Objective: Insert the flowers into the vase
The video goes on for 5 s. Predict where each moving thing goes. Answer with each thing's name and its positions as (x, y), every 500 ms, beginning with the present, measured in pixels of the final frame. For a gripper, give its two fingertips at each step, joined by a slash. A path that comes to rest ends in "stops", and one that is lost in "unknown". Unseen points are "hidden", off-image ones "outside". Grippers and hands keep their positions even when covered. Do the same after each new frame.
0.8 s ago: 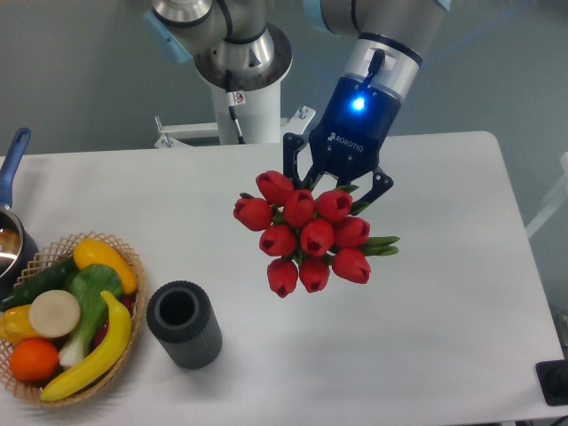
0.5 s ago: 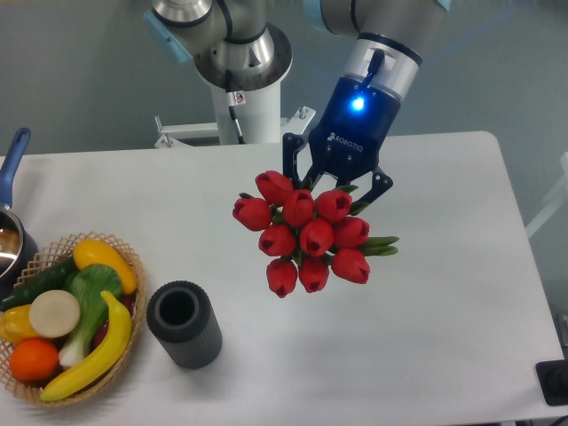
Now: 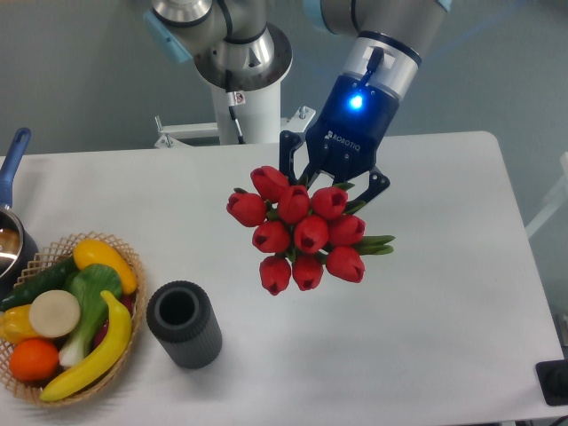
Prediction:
red tulip bouquet: (304, 229) (288, 234) (229, 242) (162, 241) (151, 240) (140, 242) (138, 256) (145, 271) (151, 283) (158, 294) (162, 299)
gripper: (312, 240)/(285, 226) (298, 250)/(271, 235) (258, 272)/(235, 253) (184, 279)/(166, 255) (170, 272)/(155, 246) (156, 286)/(142, 260) (153, 295)/(140, 268) (158, 304)/(144, 278) (160, 307)/(147, 281) (167, 320)/(154, 294) (170, 319)/(158, 294)

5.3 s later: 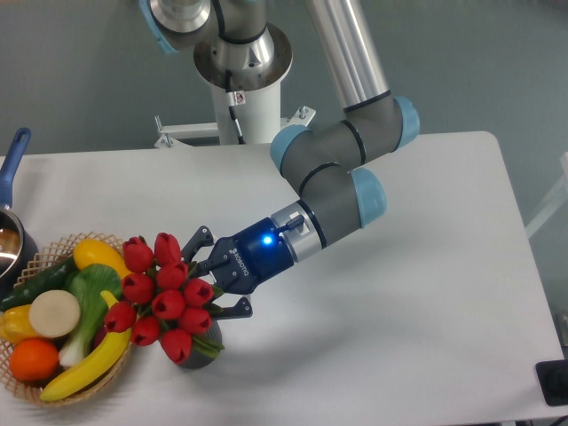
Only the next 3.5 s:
red tulip bouquet: (164, 300) (168, 304) (170, 307) (174, 296) (156, 292) (153, 297) stops
gripper: (171, 317)/(159, 293) (174, 323)/(162, 299) (178, 327)/(166, 304) (191, 332)/(169, 289) (203, 330)/(174, 279) (206, 310)/(176, 261) (245, 313)/(210, 269) (344, 232)/(294, 209)

